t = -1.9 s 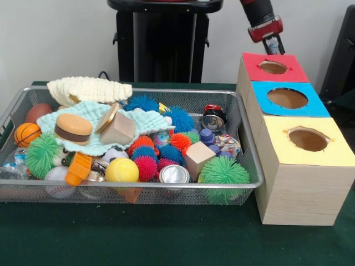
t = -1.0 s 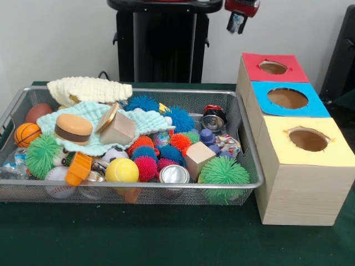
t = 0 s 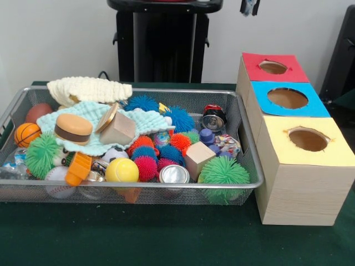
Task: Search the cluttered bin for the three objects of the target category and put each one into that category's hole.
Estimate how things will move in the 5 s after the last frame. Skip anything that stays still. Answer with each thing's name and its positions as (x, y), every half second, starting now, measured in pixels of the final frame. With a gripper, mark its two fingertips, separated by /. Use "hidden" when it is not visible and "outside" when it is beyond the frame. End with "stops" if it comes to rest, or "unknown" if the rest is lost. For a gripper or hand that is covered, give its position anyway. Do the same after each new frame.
crushed clear plastic bottle: (250, 6) (249, 5) (249, 7) (254, 16) (259, 28) (261, 42) (267, 44) (278, 35) (295, 34) (315, 43) (326, 60)
gripper: (248, 15)/(242, 14) (249, 12)/(243, 11) (248, 15)/(241, 14) (252, 22)/(245, 21) (257, 36)/(250, 34) (259, 49)/(252, 48) (264, 56)/(257, 55) (273, 46)/(265, 44) (288, 42)/(280, 40) (311, 53)/(302, 52) (327, 70)/(318, 68)

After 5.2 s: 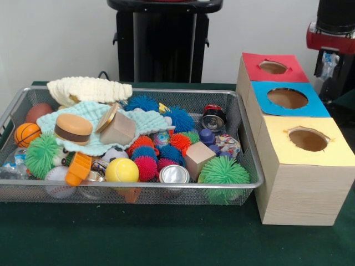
crushed clear plastic bottle: (328, 65) (321, 75) (321, 72) (320, 51) (325, 31) (324, 29) (301, 36) (278, 45) (312, 57) (330, 58) (326, 62)
gripper: (327, 81)/(317, 80) (322, 88)/(312, 87) (322, 86)/(312, 85) (318, 65)/(307, 63) (326, 42)/(316, 41) (330, 42)/(319, 41) (296, 53)/(286, 52) (277, 62)/(267, 60) (317, 71)/(307, 71) (329, 72)/(319, 72) (326, 77)/(316, 76)

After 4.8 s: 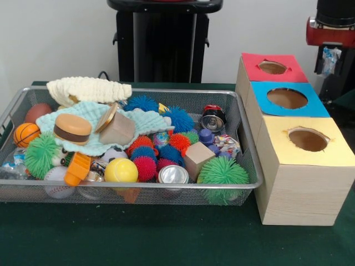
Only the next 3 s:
crushed clear plastic bottle: (330, 60) (317, 67) (308, 73) (307, 76) (305, 79) (289, 85) (280, 90)
gripper: (329, 75)/(319, 75) (318, 82)/(307, 81) (308, 87)/(298, 86) (307, 92)/(296, 90) (308, 95)/(297, 93) (290, 101)/(280, 99) (277, 105)/(269, 104)

